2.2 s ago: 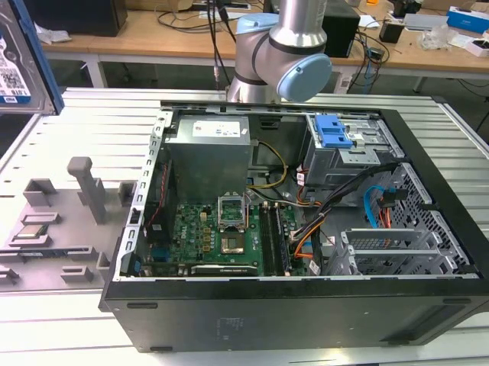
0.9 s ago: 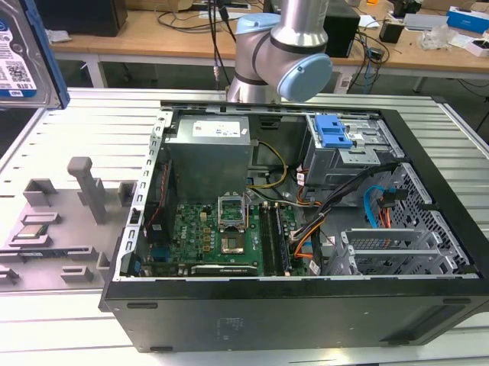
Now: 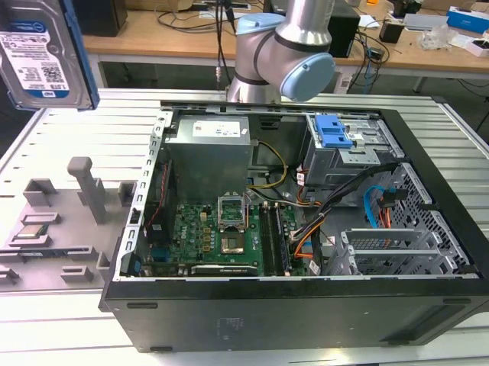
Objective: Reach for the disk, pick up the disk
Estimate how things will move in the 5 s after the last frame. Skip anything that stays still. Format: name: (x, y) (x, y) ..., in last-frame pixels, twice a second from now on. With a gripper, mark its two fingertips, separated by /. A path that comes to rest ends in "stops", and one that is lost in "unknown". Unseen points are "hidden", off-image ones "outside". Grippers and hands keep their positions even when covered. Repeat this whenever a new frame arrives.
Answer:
hard disk in blue caddy: (37, 47) (58, 47) (78, 48) (98, 48) (118, 48) (136, 48) (153, 49) (168, 49) (183, 50) (199, 51) (222, 52)
black two-finger robot gripper: (2, 30)/(9, 22) (25, 31)/(32, 22) (48, 32)/(54, 23) (71, 32)/(76, 23) (94, 33)/(99, 24) (114, 33)/(118, 24) (132, 34)/(136, 25) (149, 35)/(152, 26) (165, 35)/(168, 26) (181, 36)/(183, 27) (206, 37)/(207, 28)

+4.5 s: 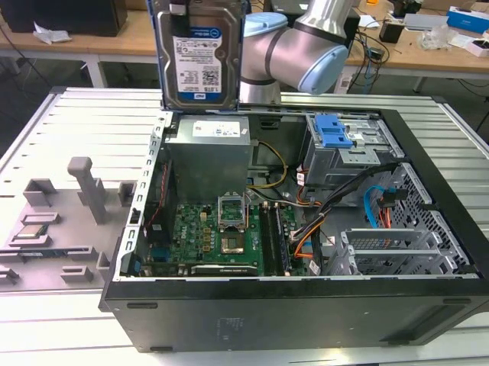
hard disk in blue caddy: (199, 51) (222, 52) (239, 53) (252, 54) (256, 58) (261, 61) (265, 64) (269, 68) (270, 70) (271, 71) (272, 73)
black two-finger robot gripper: (181, 36)/(183, 27) (206, 37)/(207, 28) (225, 38)/(225, 29) (238, 40)/(238, 30) (243, 43)/(243, 34) (248, 47)/(248, 38) (253, 51)/(252, 41) (258, 55)/(257, 45) (259, 57)/(258, 47) (260, 59)/(259, 48) (261, 61)/(260, 50)

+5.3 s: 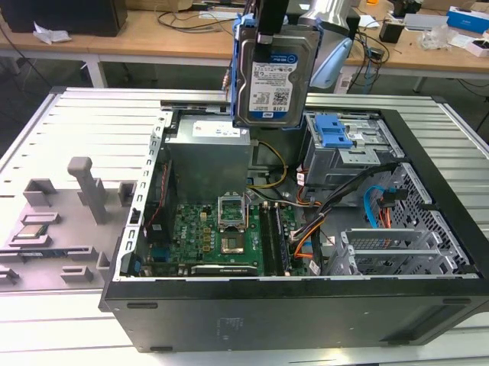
hard disk in blue caddy: (273, 74) (273, 76) (274, 78) (274, 80) (275, 82) (275, 85) (276, 88) (277, 90) (278, 93) (278, 95) (279, 97)
black two-finger robot gripper: (261, 62)/(261, 51) (262, 64)/(261, 53) (262, 66)/(261, 55) (262, 68)/(261, 57) (263, 70)/(262, 59) (263, 73)/(262, 62) (264, 76)/(263, 65) (264, 79)/(264, 67) (265, 81)/(264, 70) (266, 83)/(265, 72) (266, 86)/(265, 75)

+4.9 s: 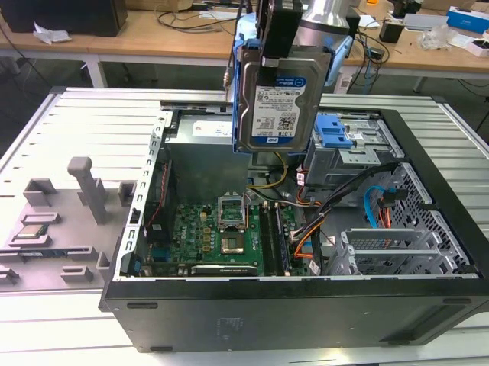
hard disk in blue caddy: (279, 97) (280, 100) (281, 103) (282, 106) (283, 110) (284, 114) (284, 118) (286, 123) (287, 128) (288, 134) (291, 145)
black two-finger robot gripper: (266, 85)/(265, 74) (266, 89)/(266, 77) (267, 92)/(266, 80) (268, 96)/(267, 84) (268, 100)/(268, 87) (269, 104)/(268, 91) (270, 108)/(269, 95) (271, 113)/(270, 100) (272, 118)/(271, 105) (274, 126)/(273, 111) (276, 137)/(275, 122)

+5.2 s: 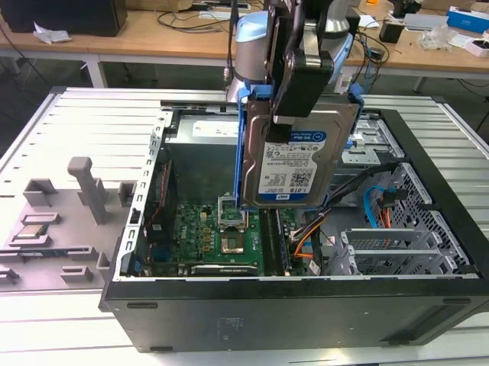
hard disk in blue caddy: (293, 149) (295, 156) (297, 163) (299, 167) (300, 162) (300, 162) (302, 169) (306, 175) (314, 179) (322, 182) (330, 185)
black two-finger robot gripper: (277, 142)/(276, 127) (279, 149)/(277, 134) (280, 158)/(278, 142) (282, 163)/(280, 146) (283, 158)/(281, 141) (283, 158)/(281, 141) (285, 164)/(282, 147) (288, 172)/(285, 154) (297, 175)/(294, 157) (306, 179)/(302, 161) (315, 183)/(311, 164)

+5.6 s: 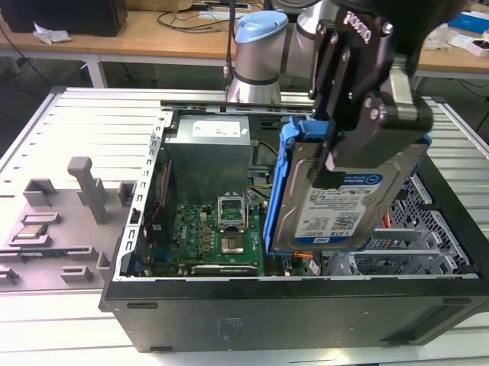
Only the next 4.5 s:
hard disk in blue caddy: (339, 189) (353, 189) (369, 189) (387, 188) (402, 189) (413, 190) (422, 189) (429, 187) (434, 185) (439, 182)
black two-finger robot gripper: (326, 188)/(321, 169) (342, 187)/(336, 168) (361, 187)/(354, 168) (381, 187)/(373, 168) (398, 189)/(388, 169) (409, 190)/(399, 171) (419, 188)/(409, 169) (427, 186)/(416, 167) (433, 184)/(422, 165) (438, 180)/(426, 162)

